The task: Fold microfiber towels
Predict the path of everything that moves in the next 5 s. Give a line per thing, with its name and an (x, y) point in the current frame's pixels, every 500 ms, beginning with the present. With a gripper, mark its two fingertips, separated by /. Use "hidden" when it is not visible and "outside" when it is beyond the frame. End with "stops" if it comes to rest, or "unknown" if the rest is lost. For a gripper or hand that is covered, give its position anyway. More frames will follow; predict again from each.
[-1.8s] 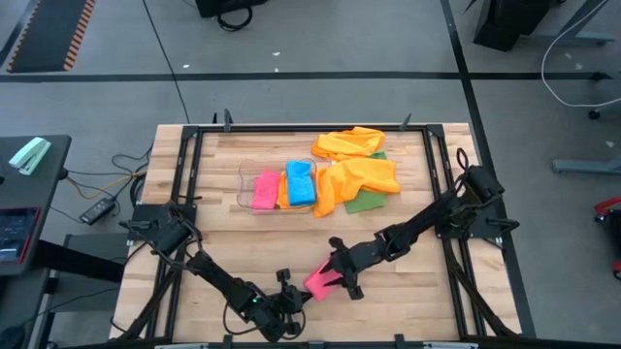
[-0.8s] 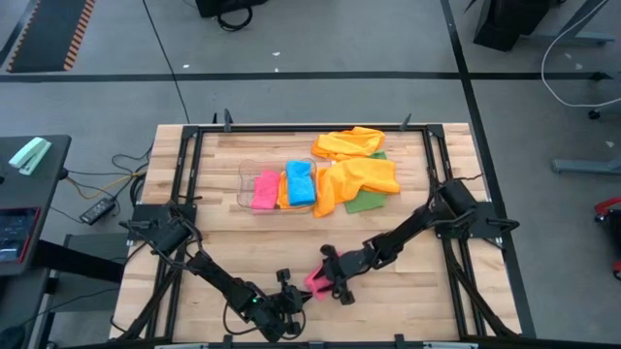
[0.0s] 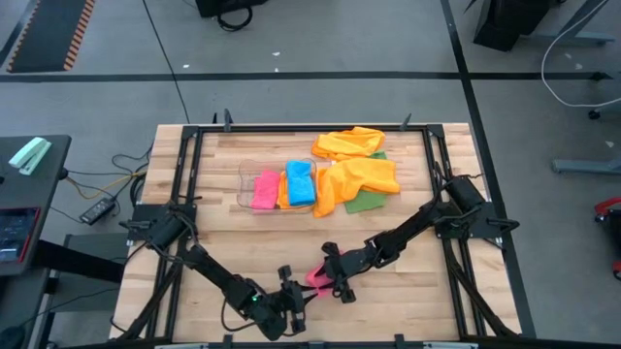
robot's left gripper: (316, 289)/(318, 294) (316, 286)/(318, 296) (316, 288)/(318, 299) (315, 288)/(317, 298) (312, 292)/(314, 301) (311, 293)/(313, 302) (310, 295)/(312, 305) (308, 311)/(307, 320) (305, 323)/(304, 332) (309, 310)/(309, 320) (309, 298)/(308, 311)
robot's right gripper: (319, 288)/(315, 276) (319, 288)/(315, 276) (319, 289)/(315, 277) (339, 292)/(331, 273) (342, 280)/(338, 260) (339, 283)/(333, 262) (331, 294)/(324, 273) stops

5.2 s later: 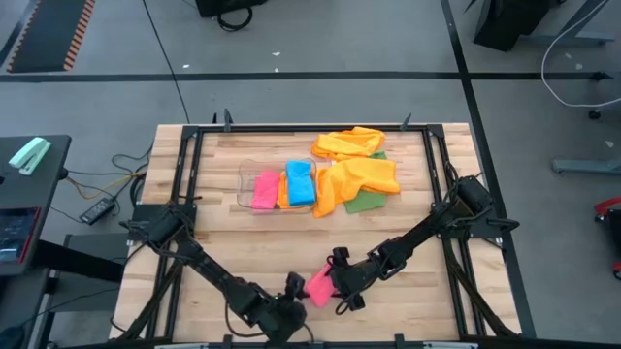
pink microfiber towel: (323, 283) (324, 283) (324, 283) (325, 283) (325, 282) (325, 282) (325, 282) (325, 282) (327, 279) (332, 281) (336, 281)
robot's left gripper: (309, 297)/(304, 311) (311, 292)/(305, 305) (315, 285)/(308, 296) (311, 294)/(305, 307) (308, 288)/(303, 304) (312, 286)/(307, 300) (315, 283)/(308, 296) (315, 279)/(308, 290) (311, 284)/(311, 285) (316, 291)/(316, 293) (320, 293)/(319, 295)

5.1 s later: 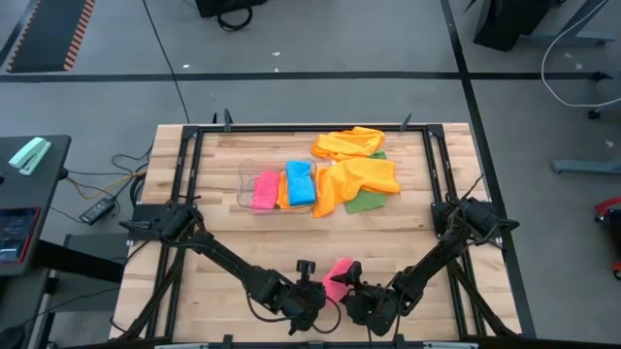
pink microfiber towel: (337, 281) (337, 277) (333, 275) (333, 272) (332, 272) (330, 254) (328, 236) (324, 216) (312, 194) (300, 171) (286, 172)
robot's left gripper: (320, 292)/(320, 293) (321, 291)/(321, 292) (320, 289)/(320, 300) (326, 278)/(329, 300) (331, 267)/(334, 288) (330, 267)/(333, 289) (308, 284)/(309, 300) (305, 280)/(304, 285) (298, 272)/(298, 273) (279, 244)/(279, 245) (271, 232)/(271, 233)
robot's right gripper: (334, 295)/(331, 277) (333, 284)/(331, 270) (330, 279)/(330, 275) (331, 273)/(331, 271) (327, 272)/(327, 269) (327, 272)/(328, 269) (342, 249)/(342, 247) (321, 213)/(321, 211) (302, 189)/(301, 186) (296, 172)/(295, 170) (282, 178)/(280, 176)

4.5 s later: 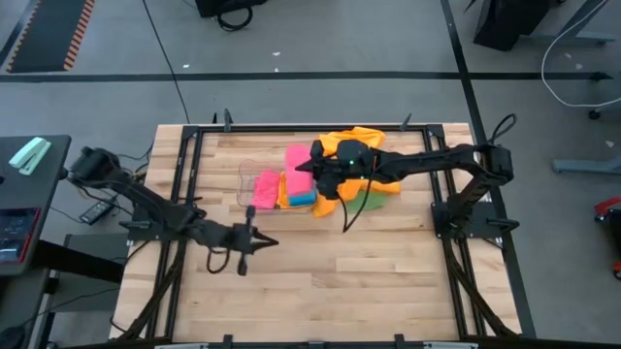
pink microfiber towel: (300, 171) (286, 172) (272, 173) (261, 174) (259, 174) (253, 174) (257, 170) (260, 160) (267, 167) (268, 171) (269, 174)
robot's left gripper: (279, 244)/(279, 245) (271, 232)/(271, 233) (260, 228)/(260, 228) (254, 225)/(254, 225) (253, 222)/(253, 223) (241, 212)/(241, 213) (239, 189)/(241, 193) (244, 172)/(254, 189) (259, 159)/(271, 179) (273, 151)/(285, 174) (269, 152)/(278, 171)
robot's right gripper: (296, 172)/(295, 170) (282, 178)/(280, 176) (258, 179)/(256, 177) (264, 177)/(262, 175) (258, 173)/(256, 171) (250, 173)/(249, 171) (255, 170)/(254, 168) (260, 155)/(260, 152) (270, 154)/(270, 151) (272, 161)/(272, 158) (275, 162)/(275, 159)

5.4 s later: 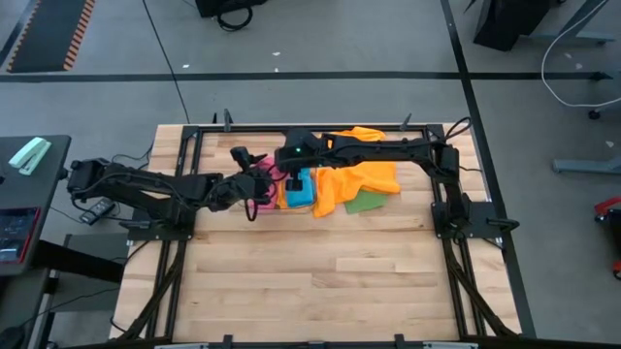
pink microfiber towel: (269, 174) (268, 175) (266, 163) (264, 151) (273, 171) (269, 184) (268, 185) (266, 183) (266, 184) stops
robot's left gripper: (268, 154)/(274, 169) (271, 165)/(272, 169) (263, 157)/(263, 158) (263, 142)/(263, 143) (270, 169)/(270, 171) (264, 188)/(264, 189) (266, 194)/(266, 205) (268, 184)/(269, 199) (267, 191)/(269, 205) (273, 185)/(275, 200) (277, 193)/(279, 205)
robot's right gripper: (275, 163)/(275, 161) (274, 169)/(274, 166) (287, 163)/(285, 149) (314, 167)/(312, 153) (323, 179)/(322, 165) (321, 190)/(319, 176) (322, 190)/(320, 176) (322, 191)/(320, 177) (322, 191)/(320, 177) (329, 194)/(327, 181) (337, 209)/(334, 197)

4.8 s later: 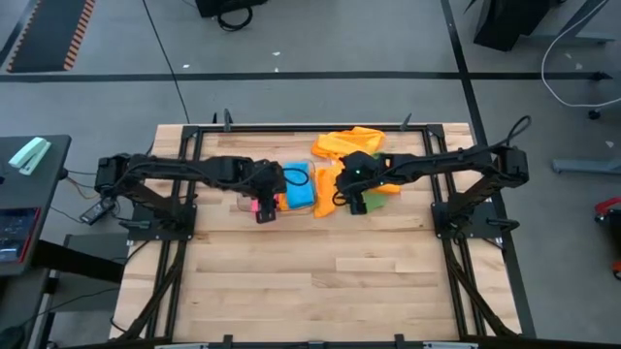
orange microfiber towel: (353, 181) (352, 182) (351, 183) (352, 191) (348, 201) (341, 211) (336, 215) (331, 216) (326, 216) stops
green microfiber towel: (366, 185) (366, 185) (366, 185) (365, 186) (362, 194) (358, 206) (356, 214) stops
robot's left gripper: (277, 190)/(279, 203) (278, 195)/(279, 205) (280, 198)/(281, 209) (277, 205)/(278, 216) (292, 229)/(291, 241) (300, 224)/(299, 245) (299, 217)/(299, 236) (299, 222)/(299, 223) (298, 209)/(298, 210) (292, 209)/(293, 210) (291, 211)/(291, 212)
robot's right gripper: (336, 198)/(335, 186) (330, 216)/(328, 204) (330, 213)/(328, 205) (331, 219)/(331, 219) (324, 246)/(323, 246) (311, 235)/(311, 235) (307, 230)/(307, 229) (309, 226)/(309, 225) (320, 222)/(321, 211) (358, 209)/(361, 200) (368, 207)/(371, 200)

